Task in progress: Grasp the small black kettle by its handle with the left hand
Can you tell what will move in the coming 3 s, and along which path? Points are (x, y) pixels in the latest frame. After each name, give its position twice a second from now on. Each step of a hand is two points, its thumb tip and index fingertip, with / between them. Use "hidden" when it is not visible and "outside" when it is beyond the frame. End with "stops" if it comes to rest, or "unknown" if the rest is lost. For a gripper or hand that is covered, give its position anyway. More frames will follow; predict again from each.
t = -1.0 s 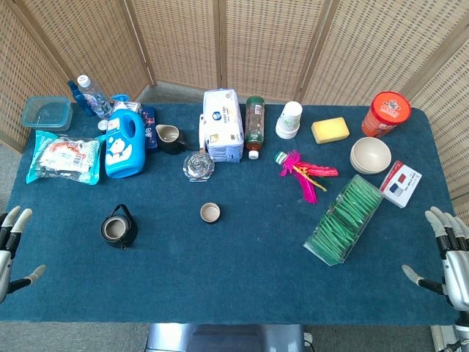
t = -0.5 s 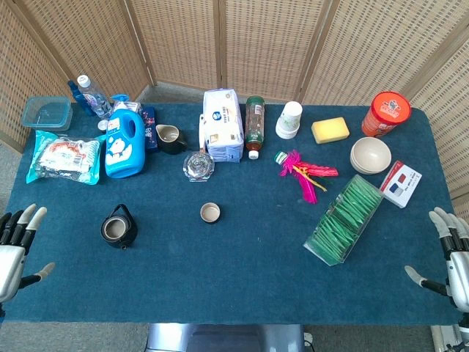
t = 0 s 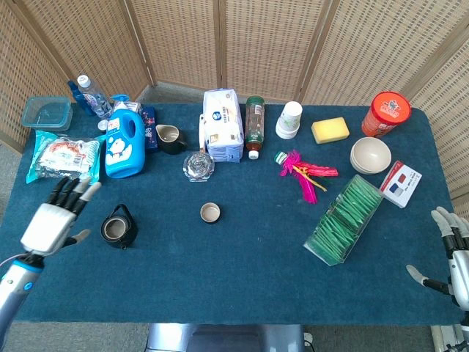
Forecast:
small black kettle: (119, 229) (119, 229) (120, 229) (124, 230) (118, 234) (137, 218) (123, 218)
left robot hand: (88, 232)/(99, 184) (117, 221)/(133, 178) (134, 218)/(155, 181) (143, 221)/(159, 198) (133, 218)/(138, 205) (126, 208)/(128, 197) (123, 202)/(123, 191)

